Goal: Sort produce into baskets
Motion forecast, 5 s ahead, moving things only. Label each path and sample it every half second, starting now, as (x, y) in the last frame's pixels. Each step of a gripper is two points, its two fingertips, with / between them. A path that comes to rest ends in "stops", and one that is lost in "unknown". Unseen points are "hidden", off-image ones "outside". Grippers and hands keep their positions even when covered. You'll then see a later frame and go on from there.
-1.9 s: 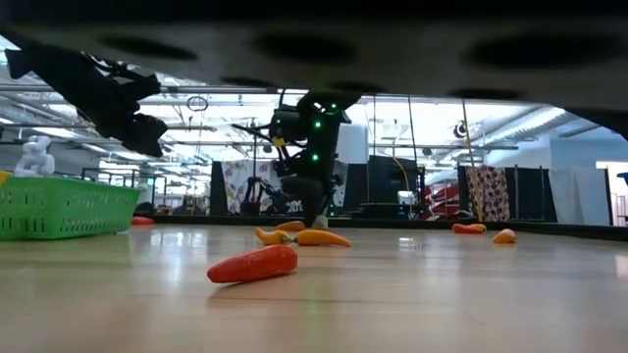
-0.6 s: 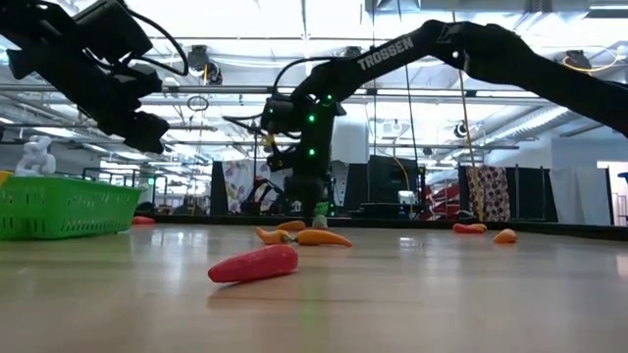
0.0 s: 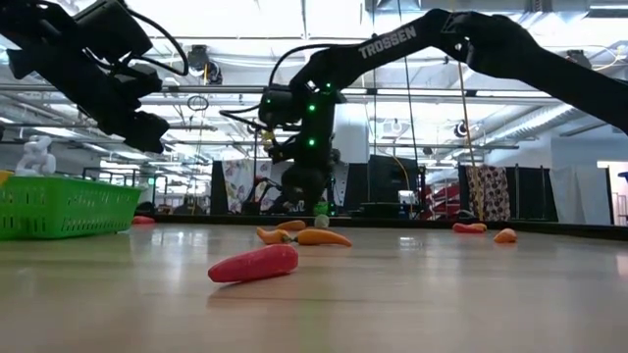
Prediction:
pale green sprout: (321, 223) (322, 223) (321, 223) (320, 223) (319, 223) (319, 223) (319, 222) (317, 221) (315, 219) (296, 202) (209, 124)
robot's left gripper: (152, 143)/(163, 150) (153, 145)/(163, 152) (151, 154)/(161, 161) (151, 162)/(160, 168) (154, 157)/(164, 163) (153, 158)/(163, 163) (153, 155)/(163, 161) (154, 151)/(164, 158) (161, 145)/(171, 151) (163, 143)/(172, 150) (154, 142)/(165, 150)
robot's right gripper: (310, 213)/(313, 209) (315, 224)/(331, 218) (320, 224)/(335, 216) (353, 183)/(368, 176) (320, 177)/(339, 184) (315, 215)/(336, 216) (312, 235)/(334, 236) (318, 231)/(338, 232) (322, 233)/(329, 233) (314, 200)/(314, 200) (220, 134)/(220, 134)

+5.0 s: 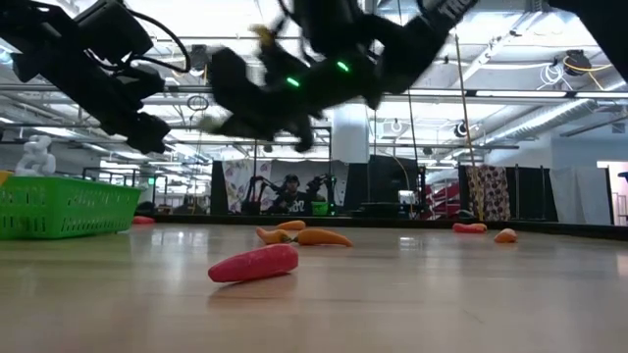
pale green sprout: (209, 124) (72, 130) hidden hidden hidden hidden hidden hidden hidden hidden hidden
robot's left gripper: (154, 142)/(165, 150) (147, 139)/(159, 147) (153, 143)/(164, 151) (166, 153)/(175, 158) (210, 117)/(203, 101) (260, 162)/(243, 157) (289, 220)/(271, 231) (289, 225)/(272, 232) (279, 248)/(263, 254) (276, 254)/(271, 255) (132, 141)/(125, 137)
robot's right gripper: (220, 134)/(220, 134) (91, 135)/(91, 135) (67, 137)/(80, 140) (168, 81)/(182, 84) (360, 61)/(365, 58) (398, 54)/(401, 50) (397, 53)/(400, 49) stops

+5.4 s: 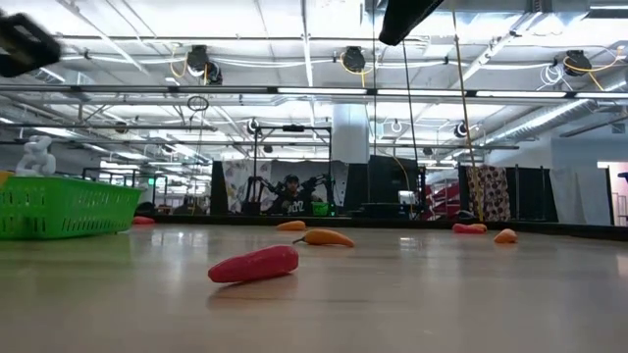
long orange pepper with stem: (327, 237) (327, 237) (327, 237) (327, 237) (327, 237) (327, 237) (327, 237) (328, 237) (265, 214) hidden hidden
robot's left gripper: outside outside outside outside (175, 85)/(139, 75) (281, 207)/(270, 215) (319, 224)/(313, 230) (320, 252)/(315, 257) (254, 220)/(251, 220) outside outside

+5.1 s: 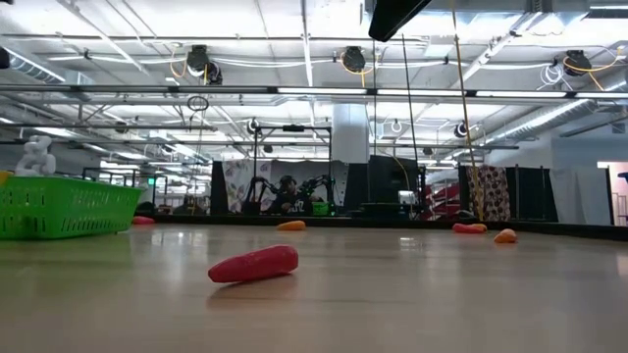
small orange pepper: (291, 226) (291, 226) (291, 226) (291, 226) (291, 226) (291, 226) (291, 226) (290, 226) (287, 226) (272, 202) (167, 121)
robot's left gripper: outside outside outside (196, 132)/(190, 134) (268, 174)/(276, 175) (280, 203)/(294, 203) (285, 230)/(300, 231) (284, 234)/(295, 234) (285, 237)/(285, 237) (275, 217)/(276, 217) (206, 117)/(206, 116)
robot's right gripper: (376, 37)/(380, 39) (376, 37)/(380, 39) (374, 36)/(378, 38) (360, 41)/(365, 43) (365, 42)/(368, 43) (367, 43)/(369, 43) (360, 40)/(363, 41) (352, 37)/(355, 39) (343, 41)/(348, 43) (348, 51)/(352, 51) (357, 73)/(361, 72)

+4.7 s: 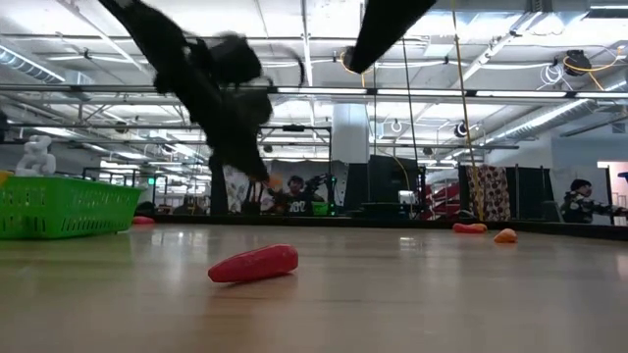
small orange pepper: (259, 177) (106, 83) hidden hidden hidden hidden hidden hidden hidden hidden hidden
robot's left gripper: (264, 184)/(265, 183) (121, 83)/(120, 81) outside outside outside outside outside (52, 71)/outside (130, 71)/(103, 62) (155, 71)/(133, 63) (155, 73)/(133, 65)
robot's right gripper: (357, 68)/(360, 67) (347, 69)/(352, 69) (325, 69)/(332, 71) (315, 63)/(323, 66) (315, 63)/(323, 66) (315, 63)/(323, 66) (315, 71)/(323, 73) (350, 109)/(353, 106) (426, 162)/(436, 163) (454, 209)/(464, 208) (462, 231)/(471, 230)

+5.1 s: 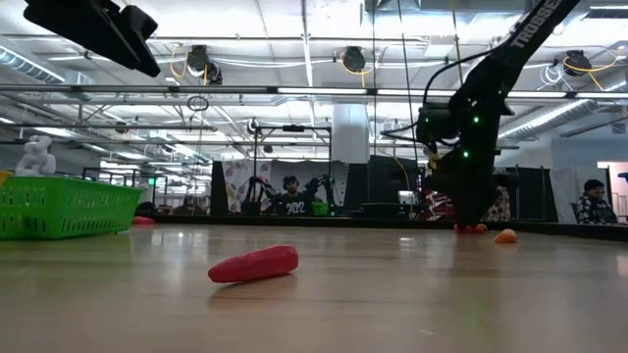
small red pepper: (467, 228) (465, 228) (456, 222) (415, 191) (364, 153) hidden hidden hidden hidden (285, 2) (285, 7)
robot's left gripper: (156, 73)/(134, 65) (157, 71)/(135, 62) (157, 71)/(135, 61) (166, 62)/(145, 53) (209, 9)/outside (236, 28)/outside (254, 10)/outside outside outside outside (281, 9)/outside
robot's right gripper: (463, 233)/(472, 232) (471, 243)/(476, 241) (467, 229)/(467, 229) (417, 200)/(418, 200) (335, 122)/(335, 122) outside outside outside outside outside (275, 2)/(276, 4)

